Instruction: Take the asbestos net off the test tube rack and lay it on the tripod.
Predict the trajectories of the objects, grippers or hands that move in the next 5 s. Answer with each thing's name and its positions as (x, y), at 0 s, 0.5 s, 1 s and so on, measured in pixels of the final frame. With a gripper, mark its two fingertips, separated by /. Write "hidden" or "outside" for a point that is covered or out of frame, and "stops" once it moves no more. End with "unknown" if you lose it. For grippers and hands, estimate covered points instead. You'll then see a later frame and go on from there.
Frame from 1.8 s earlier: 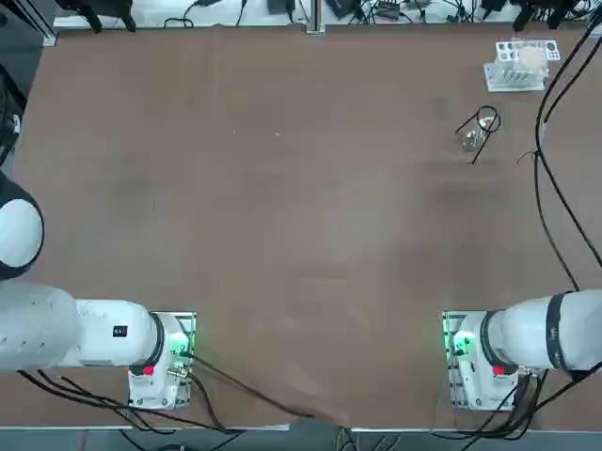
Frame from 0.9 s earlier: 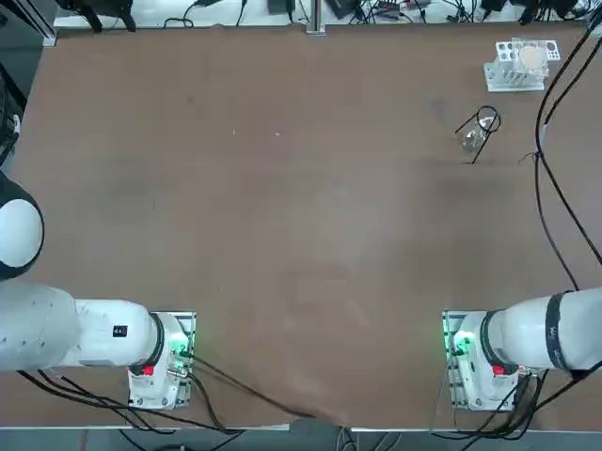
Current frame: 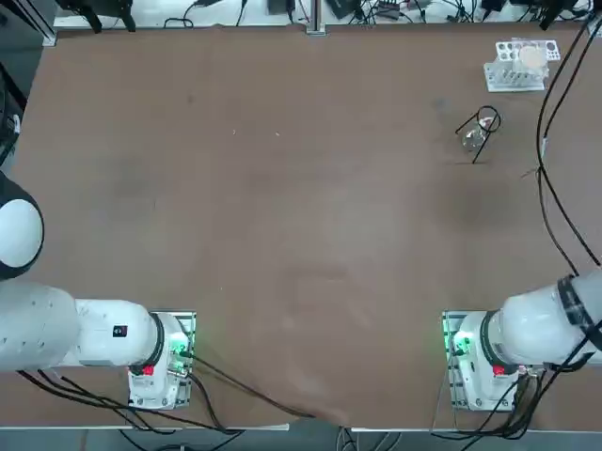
asbestos net with round white centre: (530, 57) (530, 57) (530, 57) (530, 57) (530, 57) (530, 57) (530, 57) (530, 57) (532, 54) (533, 54) (542, 52)
right gripper: (543, 29)/(576, 23) (541, 44)/(572, 47) (538, 54)/(562, 61) (534, 58)/(549, 70) (532, 58)/(540, 73) (531, 59)/(537, 73) (530, 61)/(535, 72) (531, 64)/(534, 69) (532, 64)/(534, 67) (534, 62)/(536, 65) (543, 59)/(545, 62)

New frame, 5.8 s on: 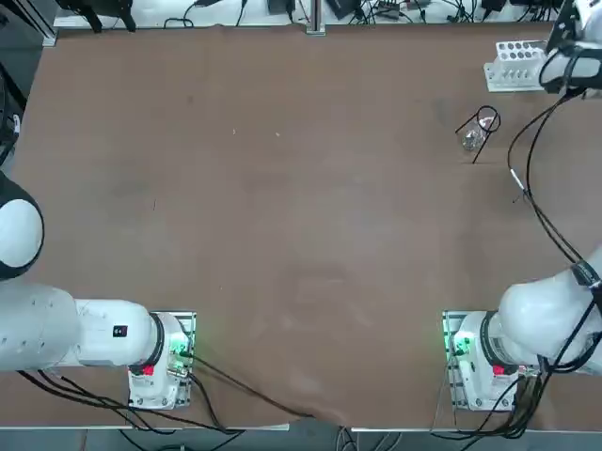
right gripper: (557, 55)/(559, 58) (566, 35)/(568, 38) (567, 16)/(570, 18) outside outside (473, 55)/(475, 58) (468, 89)/(469, 92) (468, 98)/(469, 101) (469, 108)/(469, 110) (470, 113)/(470, 116) (470, 114)/(470, 118)

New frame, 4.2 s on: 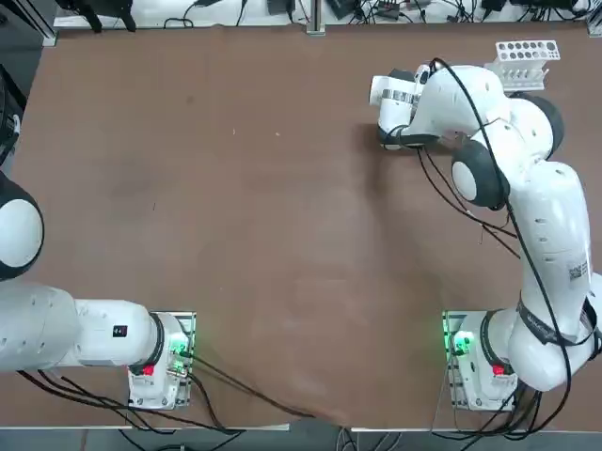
right gripper: (470, 111)/(470, 114) (470, 115)/(470, 117) (470, 114)/(470, 119) (471, 111)/(470, 122) (471, 109)/(469, 124) (472, 101)/(470, 116) (473, 67)/(473, 84) (475, 33)/(475, 52) (483, 23)/(511, 20) (513, 22)/(549, 17) outside

